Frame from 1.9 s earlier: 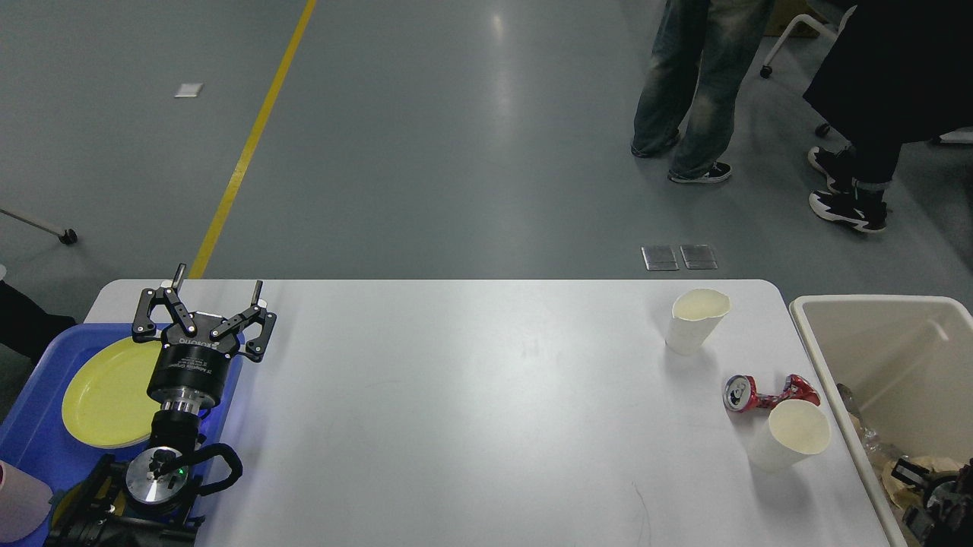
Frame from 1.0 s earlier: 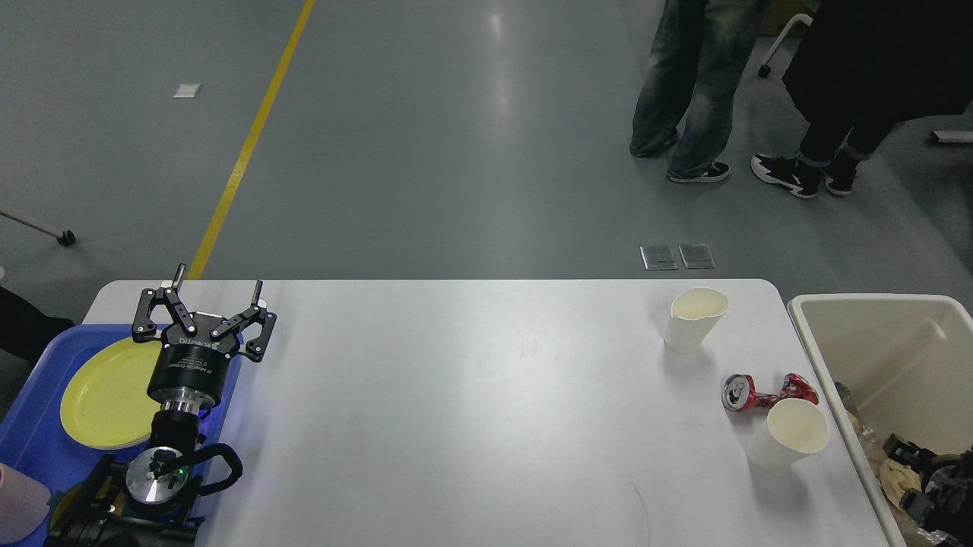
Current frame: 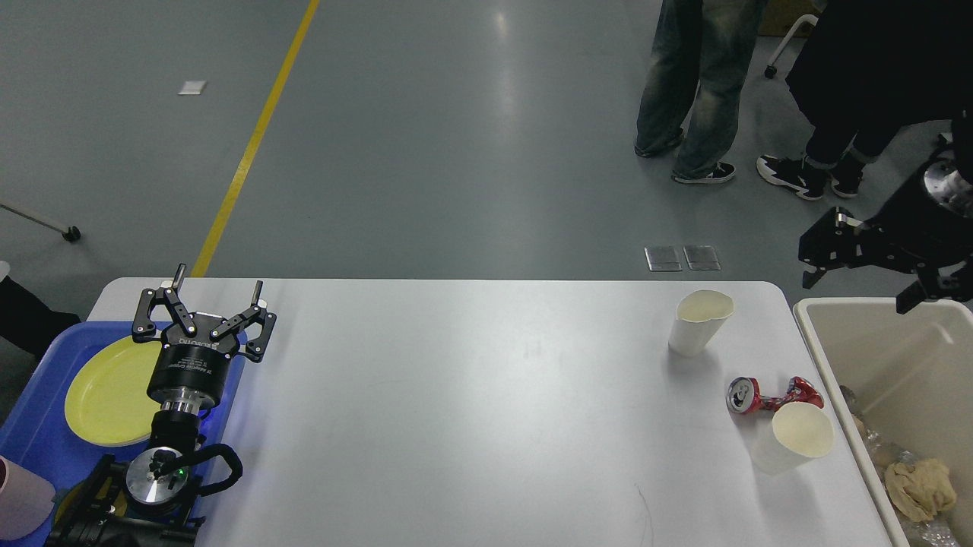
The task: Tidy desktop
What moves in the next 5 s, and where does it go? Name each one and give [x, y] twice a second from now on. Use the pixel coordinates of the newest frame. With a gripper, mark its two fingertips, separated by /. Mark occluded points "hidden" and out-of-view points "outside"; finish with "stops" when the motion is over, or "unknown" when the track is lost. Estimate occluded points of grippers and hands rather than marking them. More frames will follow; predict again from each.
white paper cup: [789, 435] [789, 435] [789, 435] [789, 435] [789, 435] [789, 435] [786, 435] [786, 449] [837, 422] [897, 385] [970, 387]
robot's right gripper: [808, 289]/[896, 310] [774, 354]/[870, 368] [778, 346]/[871, 362] [793, 373]/[880, 394] [809, 425]/[884, 450] [800, 433]/[852, 457] [820, 450]/[820, 450] [814, 462]/[814, 462] [865, 404]/[865, 404] [908, 370]/[908, 370] outside

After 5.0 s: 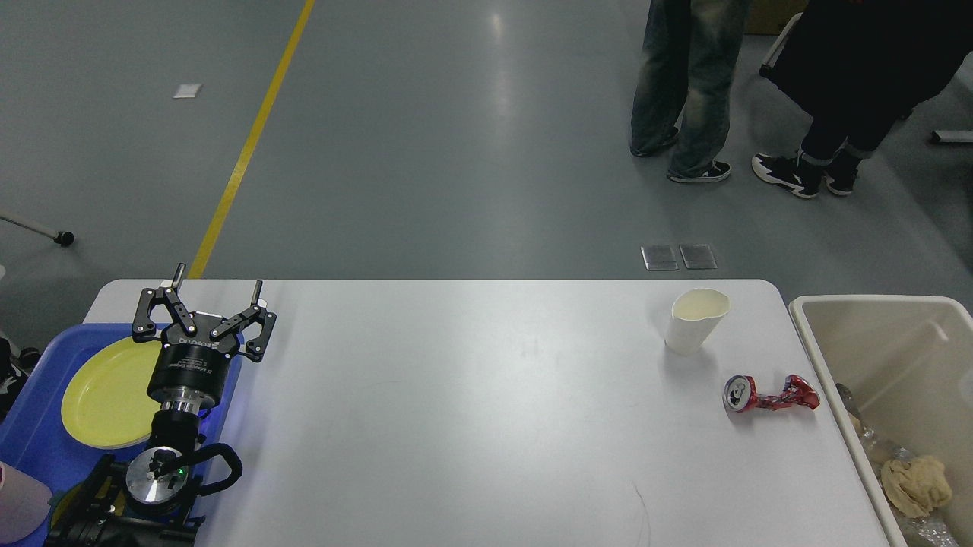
white paper cup: [970, 386] [951, 434] [931, 481] [931, 498] [937, 515] [943, 530] stops
robot's right gripper: outside outside [964, 495]/[964, 495] [931, 476]/outside [927, 462]/outside [944, 391]/outside [869, 290]/[950, 325] [758, 245]/[855, 256] [702, 277]/[800, 280] [705, 268]/[794, 275] [721, 283]/[789, 300]

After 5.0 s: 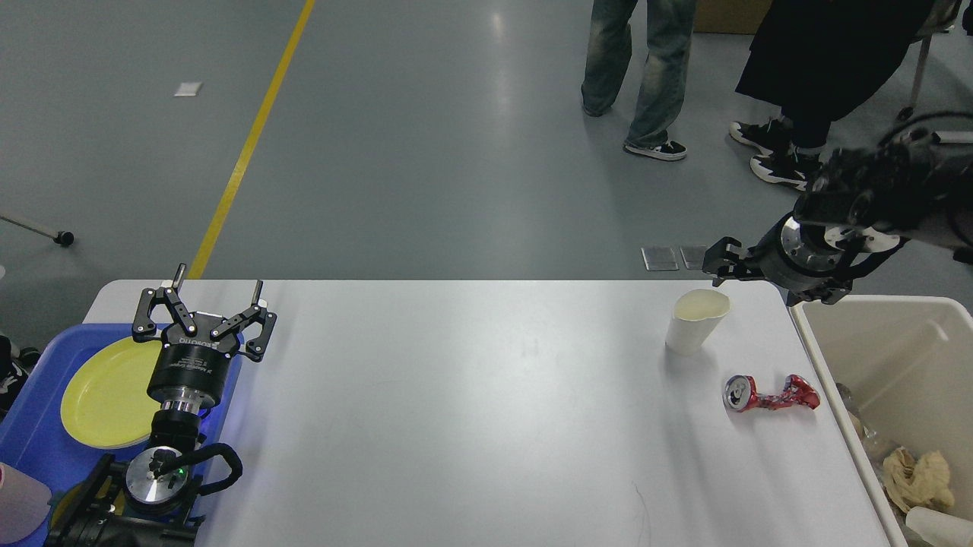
white paper cup: [695, 321] [695, 321] [695, 321] [694, 321] [692, 322] [693, 326] [714, 322] [746, 320] [826, 302] [933, 381] [955, 443]
robot's right gripper: [721, 284]/[789, 301] [716, 295]/[768, 328] [706, 308]/[753, 344] [693, 304]/[735, 337] [715, 323]/[716, 323] [715, 330]/[715, 330] [757, 304]/[757, 304] [785, 300]/[785, 300] [828, 280]/[828, 280] outside outside

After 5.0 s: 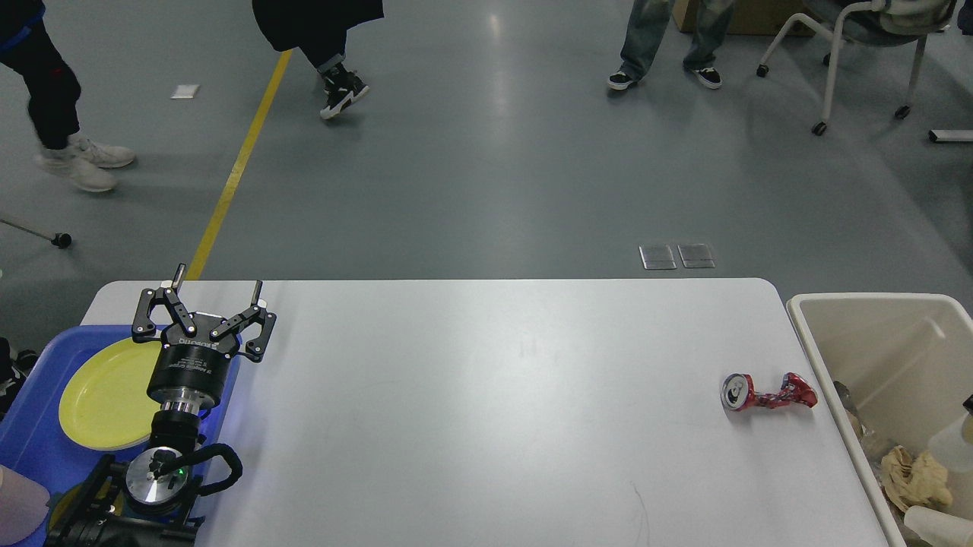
white paper cup: [958, 444] [909, 441] [909, 453] hidden hidden hidden hidden hidden hidden hidden hidden
robot's right gripper: outside [941, 442]/[941, 442] [911, 421]/outside [912, 407]/outside [820, 329]/[899, 355] [731, 309]/[825, 308] [705, 323]/[799, 318] [740, 283]/[813, 331] [795, 327]/[824, 395] [779, 368]/[794, 429] [793, 365]/[807, 424]

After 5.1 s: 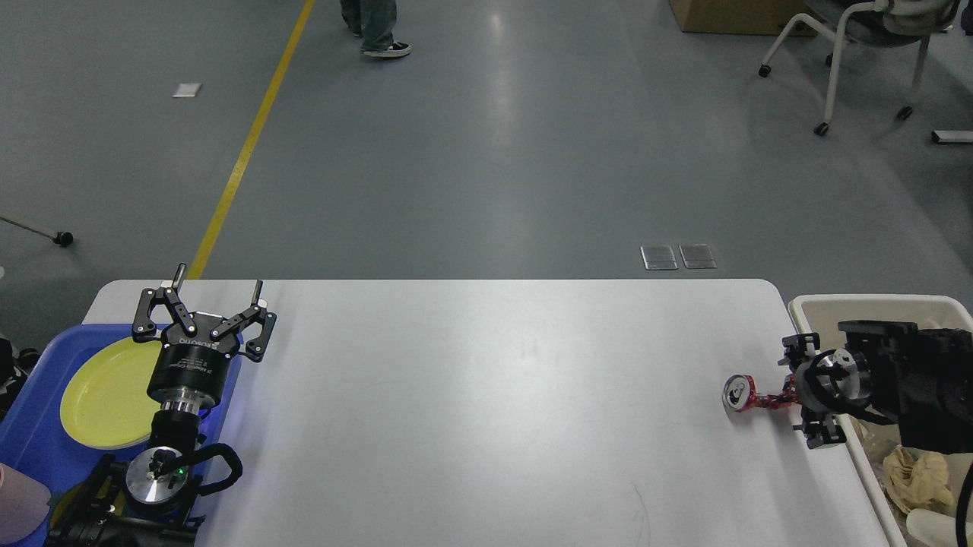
crushed red can: [771, 394] [771, 394] [771, 395] [771, 392] [789, 384] [871, 368] [934, 395] [963, 434] [949, 470] [939, 458] [929, 441]
robot's right gripper: [781, 364]/[797, 422] [783, 362]/[803, 417] [783, 393]/[784, 397] [784, 400]/[784, 400] [805, 384]/[805, 384] [895, 360]/[895, 360] outside outside outside [945, 428]/outside [940, 430]/outside

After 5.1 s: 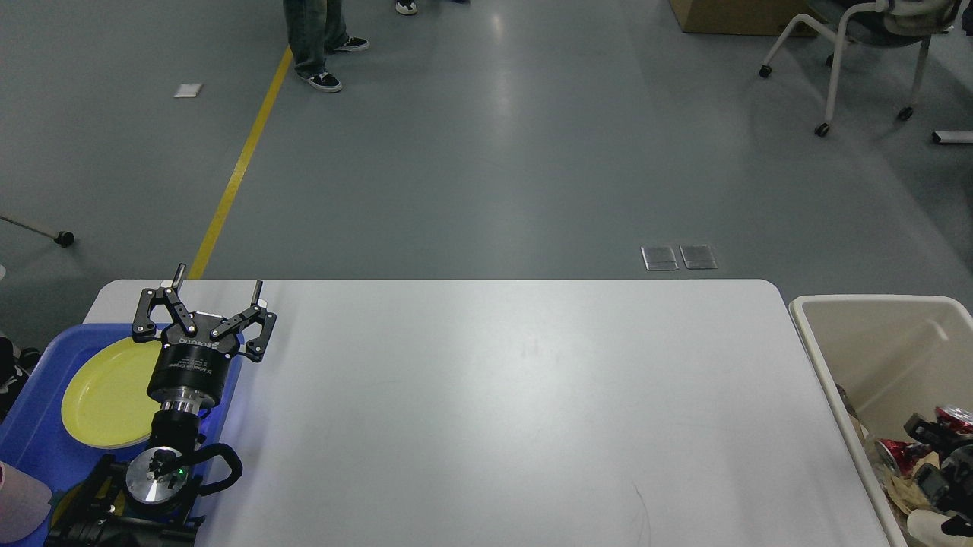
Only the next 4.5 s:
crushed red can: [927, 439] [929, 424] [940, 408] [949, 394] [947, 404] [946, 398] [963, 390] [958, 400] [952, 411] [946, 415]
robot's right gripper: [940, 430]/outside [943, 429]/outside [968, 398]/outside [953, 415]/outside [969, 383]/outside outside [935, 426]/outside [948, 404]/outside outside outside

